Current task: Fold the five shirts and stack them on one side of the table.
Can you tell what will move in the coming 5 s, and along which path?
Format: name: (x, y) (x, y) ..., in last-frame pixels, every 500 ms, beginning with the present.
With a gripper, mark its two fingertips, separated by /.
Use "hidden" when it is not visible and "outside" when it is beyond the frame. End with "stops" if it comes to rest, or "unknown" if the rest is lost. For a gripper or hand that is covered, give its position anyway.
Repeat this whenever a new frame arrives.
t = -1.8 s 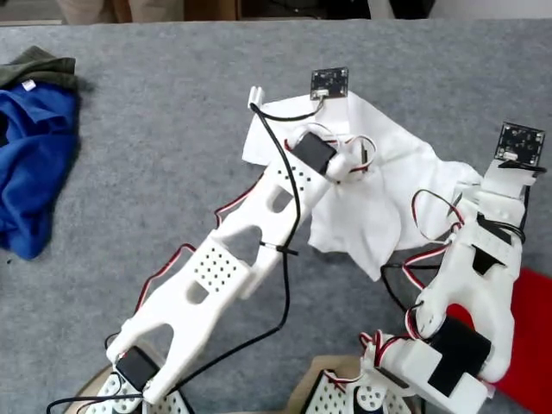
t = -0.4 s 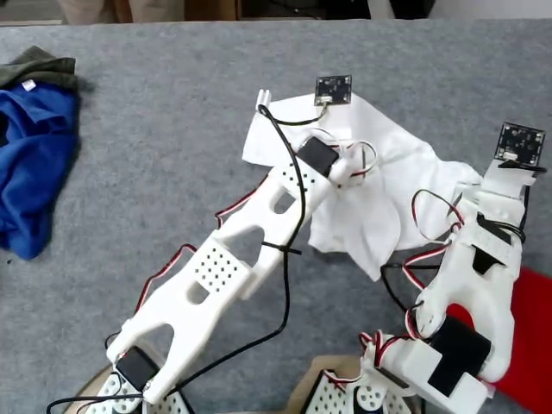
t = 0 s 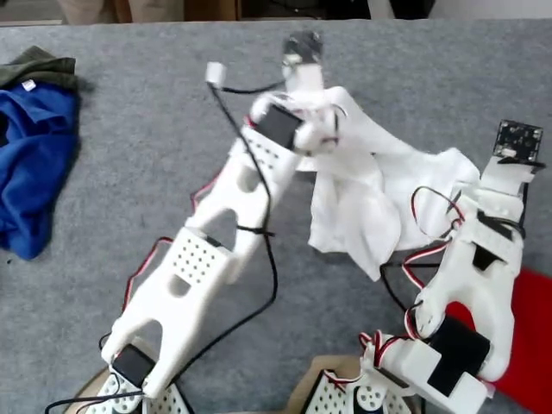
white printed T-shirt: (370, 173) (373, 150) (326, 125) (312, 175) (312, 177) (317, 201) (294, 199) (258, 159) (245, 144) (246, 152) (248, 169)
left gripper: (310, 129)/(316, 131) (233, 53)/(240, 55) (71, 9)/(83, 9) (46, 78)/(57, 75) (10, 127)/(22, 122) (6, 166)/(19, 161) (25, 155)/(38, 150) (57, 85)/(68, 81) (79, 61)/(89, 58) (97, 74)/(104, 73) (111, 106)/(117, 105)
right gripper: (474, 192)/(479, 194) (526, 131)/(533, 135) outside (550, 93)/(550, 97) (550, 57)/(550, 61) (550, 63)/(550, 65) (510, 43)/(523, 40) (428, 12)/(441, 10) (384, 14)/(394, 13) (370, 36)/(378, 34) (360, 77)/(367, 73)

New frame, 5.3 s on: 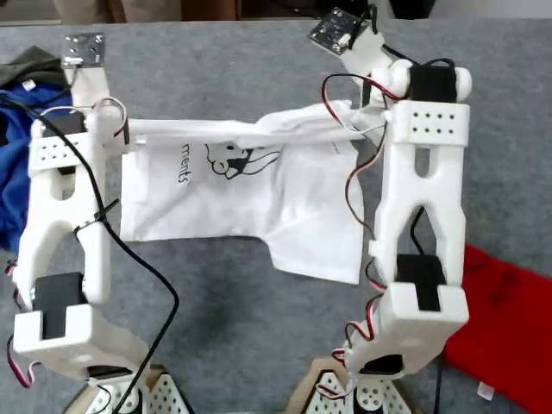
white printed T-shirt: (250, 186) (234, 162) (191, 173) (207, 182) (208, 186) (208, 187) (208, 187) (208, 187) (212, 190) (214, 197) (214, 197)
left gripper: (117, 141)/(123, 141) (80, 84)/(88, 82) (50, 54)/(60, 53) (79, 112)/(87, 110) (79, 157)/(86, 155) (85, 175)/(92, 174) (90, 186)/(96, 184) (91, 191)/(98, 189) (104, 191)/(111, 189) stops
right gripper: (357, 116)/(363, 113) (394, 68)/(402, 64) (444, 53)/(455, 47) (296, 129)/(312, 119) (208, 150)/(227, 138) (187, 160)/(205, 148) (179, 168)/(195, 156) (195, 161)/(203, 155) (231, 154)/(237, 151) (263, 192)/(275, 183) (254, 198)/(266, 189)

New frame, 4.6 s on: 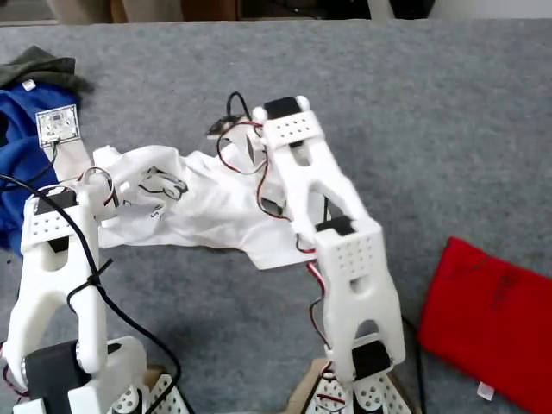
right gripper: (269, 202)/(283, 191) (250, 197)/(261, 189) (231, 193)/(240, 186) (211, 188)/(218, 184) (217, 190)/(224, 185) (222, 191)/(230, 186) (226, 196)/(234, 191) stops

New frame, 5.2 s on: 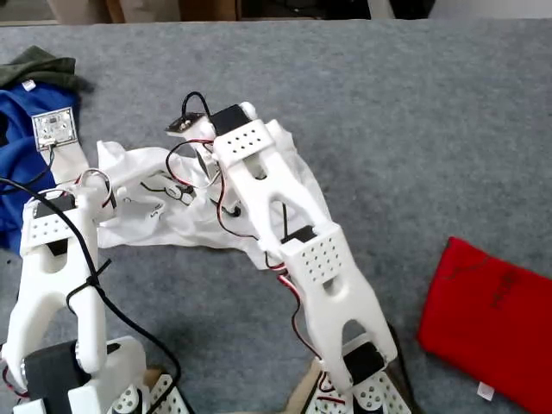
right gripper: (225, 200)/(233, 195) (220, 192)/(229, 186) (219, 201)/(228, 194) (222, 196)/(229, 191) (223, 191)/(229, 187) (224, 196)/(231, 191) (224, 188)/(230, 184) (267, 147)/(274, 142) (265, 195)/(273, 190) (262, 198)/(273, 190) (247, 201)/(260, 192)

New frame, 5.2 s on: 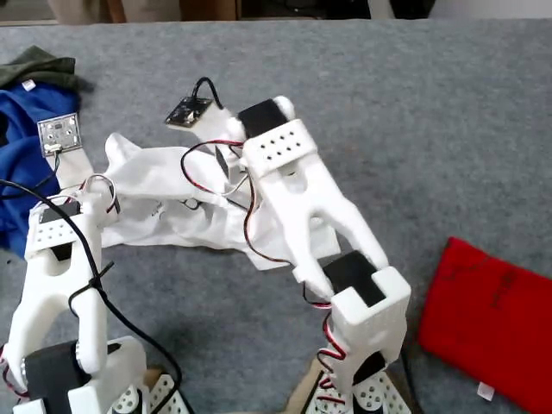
white printed T-shirt: (217, 199) (217, 199) (217, 199) (217, 199) (217, 199) (217, 199) (218, 198) (218, 197) (222, 167) (259, 199) (297, 231)
left gripper: (104, 198)/(111, 197) (104, 198)/(111, 197) (104, 198)/(111, 197) (104, 198)/(111, 197) (104, 198)/(111, 197) (104, 198)/(111, 197) (104, 198)/(111, 197) (104, 198)/(111, 197) (76, 128)/(84, 126) (47, 157)/(57, 154) (18, 187)/(31, 183)
right gripper: (241, 202)/(255, 192) (259, 194)/(270, 186) (261, 196)/(271, 189) (261, 200)/(270, 194) (261, 198)/(269, 192) (261, 197)/(269, 192) (267, 187)/(274, 183) (277, 169)/(284, 165) (338, 64)/(347, 59) (427, 84)/(432, 82) (516, 104)/(518, 105)

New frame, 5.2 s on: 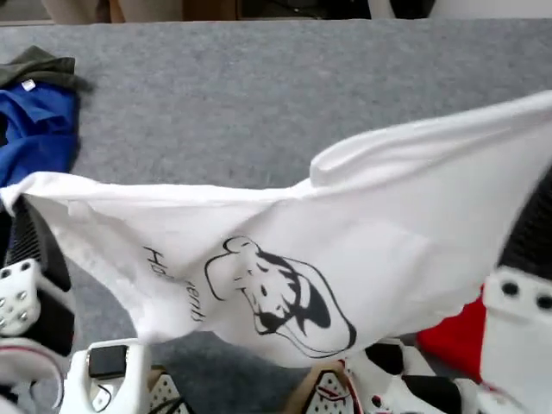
white printed T-shirt: (312, 243) (286, 194) (256, 169) (248, 158) (247, 158) (246, 172) (249, 196) (249, 217) stops
left gripper: (7, 198)/(21, 194) (65, 148)/(76, 143) (84, 88)/(94, 85) (110, 60)/(117, 59) (104, 62)/(112, 60) (109, 81)/(117, 79) (123, 126)/(130, 124) (130, 180)/(138, 179) (128, 208)/(136, 206) (121, 209)/(132, 208) (113, 206)/(128, 205)
right gripper: (550, 112)/(550, 115) (461, 15)/(476, 10) (376, 7)/(387, 3) (354, 5)/(362, 1) (356, 10)/(365, 6) (368, 48)/(376, 45) (367, 102)/(375, 100) (358, 183)/(366, 180) (348, 252)/(355, 248) (347, 272)/(355, 267) (349, 282)/(357, 276)

